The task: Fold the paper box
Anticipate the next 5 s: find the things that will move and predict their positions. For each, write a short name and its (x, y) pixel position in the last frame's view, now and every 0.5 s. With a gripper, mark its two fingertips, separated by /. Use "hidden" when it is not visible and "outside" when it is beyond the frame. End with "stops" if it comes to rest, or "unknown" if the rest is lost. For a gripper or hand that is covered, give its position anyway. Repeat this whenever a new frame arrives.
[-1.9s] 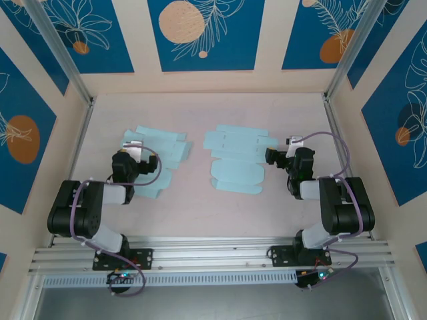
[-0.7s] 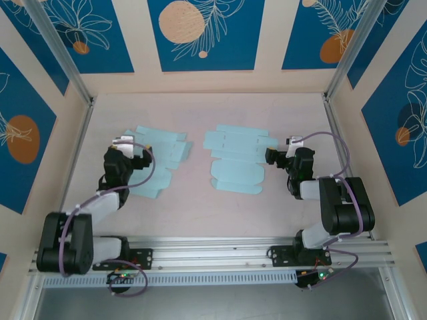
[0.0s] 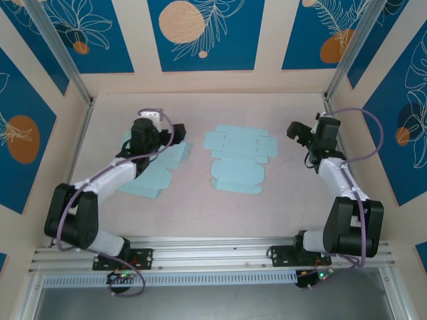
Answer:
light blue paper box: (240, 157) (240, 157) (240, 157) (241, 158) (244, 159) (243, 160) (242, 156) (242, 155) (235, 150) (231, 146) (230, 146)
robot's left gripper: (161, 128)/(182, 126) (193, 137)/(210, 138) (203, 156)/(217, 158) (208, 165)/(218, 166) (219, 164)/(219, 164) (217, 160)/(217, 160) (217, 157)/(217, 157) (217, 158)/(217, 158) (200, 142)/(210, 142) (205, 98)/(216, 114) (217, 108)/(219, 120)
robot's right gripper: (294, 127)/(315, 136) (287, 144)/(304, 158) (272, 153)/(289, 166) (268, 157)/(285, 170) (265, 157)/(282, 169) (269, 144)/(286, 156) (259, 158)/(272, 172) (258, 154)/(261, 157) (254, 147)/(254, 147) (248, 144)/(249, 144) (247, 145)/(247, 145)

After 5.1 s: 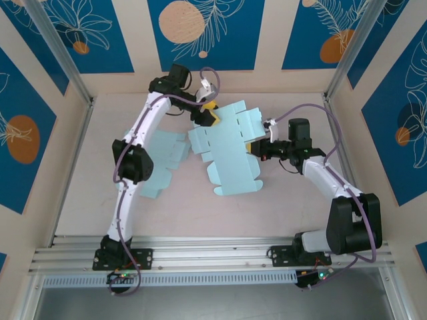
robot's left gripper: (217, 108)/(219, 121) (216, 118)/(216, 120) (224, 123)/(224, 127) (227, 126)/(227, 127) (225, 130)/(226, 130) (229, 124)/(230, 129) (228, 128)/(228, 129) (238, 121)/(238, 122) (240, 119)/(240, 120) (240, 121)/(240, 123) (240, 122)/(240, 128)
robot's right gripper: (247, 145)/(247, 145) (249, 146)/(249, 146) (249, 145)/(249, 145) (251, 146)/(254, 146) (270, 141)/(282, 147) (261, 115)/(271, 121) (252, 105)/(261, 112) (252, 109)/(261, 116) (251, 114)/(258, 120) (246, 120)/(250, 124) (246, 120)/(247, 121)

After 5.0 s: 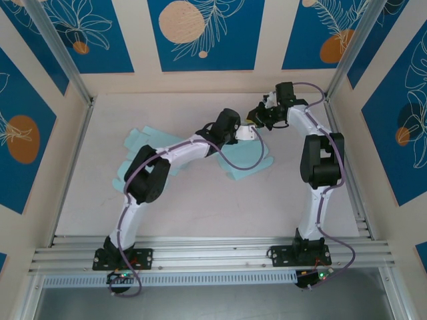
robot's left gripper: (239, 121)/(239, 129) (230, 126)/(231, 132) (230, 128)/(230, 128) (233, 127)/(233, 127) stops
robot's right gripper: (246, 120)/(247, 121) (246, 120)/(246, 120) (248, 124)/(249, 126) (269, 132)/(275, 140) (261, 144)/(267, 151) (256, 135)/(260, 140) (250, 137)/(252, 140) (261, 135)/(263, 139) (280, 112)/(283, 116) (265, 117)/(267, 120) (262, 126)/(264, 130)

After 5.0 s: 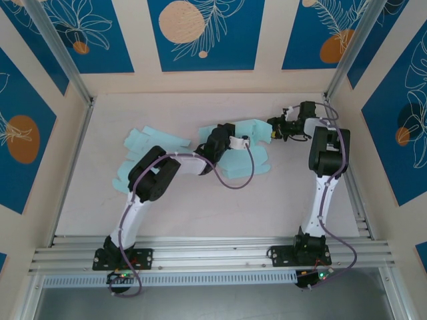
light blue paper box: (238, 147) (237, 147) (236, 147) (236, 147) (235, 147) (234, 145) (234, 144) (233, 143) (231, 141) stops
robot's left gripper: (234, 126)/(234, 126) (234, 126)/(234, 126) (234, 126)/(234, 126) (234, 126)/(234, 126) (233, 125)/(233, 126) (232, 125)/(232, 125) (232, 124)/(232, 124) (231, 124)/(231, 124) (230, 123)/(230, 123) (232, 121)/(233, 128) (211, 103)/(228, 122)
robot's right gripper: (262, 126)/(264, 130) (259, 131)/(261, 134) (256, 133)/(261, 137) (254, 137)/(259, 141) (251, 135)/(257, 139) (249, 133)/(256, 136) (248, 132)/(253, 134) (247, 130)/(254, 132) (246, 130)/(251, 130) stops

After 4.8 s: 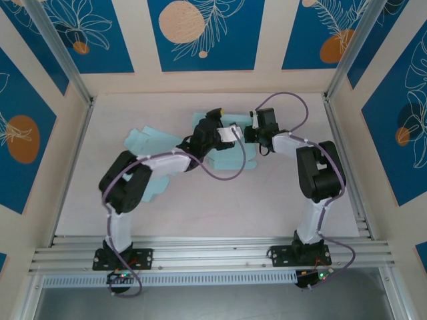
light blue paper box: (229, 139) (229, 144) (227, 154) (227, 153) (226, 153) (225, 154) (223, 155) (223, 156) stops
robot's left gripper: (224, 113)/(232, 134) (176, 113)/(199, 114) (187, 131)/(204, 124) (189, 140)/(206, 133) (197, 143)/(210, 137) (205, 141)/(214, 137) (192, 147)/(202, 143) (192, 153)/(206, 149) (198, 147)/(209, 144) (209, 145)/(217, 144) (204, 147)/(214, 146)
robot's right gripper: (247, 132)/(249, 132) (248, 137)/(250, 137) (247, 146)/(249, 146) (247, 146)/(249, 146) (246, 147)/(248, 147) (245, 149)/(247, 149) (244, 149)/(246, 149) stops

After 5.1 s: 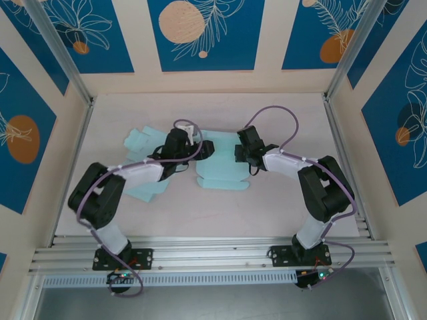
robot's left gripper: (203, 147)/(214, 146) (162, 133)/(174, 131) (168, 132)/(175, 131) (183, 130)/(188, 129) (191, 134)/(195, 133) (204, 144)/(207, 143) (200, 149)/(205, 149) (202, 151)/(208, 153) (197, 141)/(206, 143) (195, 135)/(206, 139) (201, 133)/(207, 136)

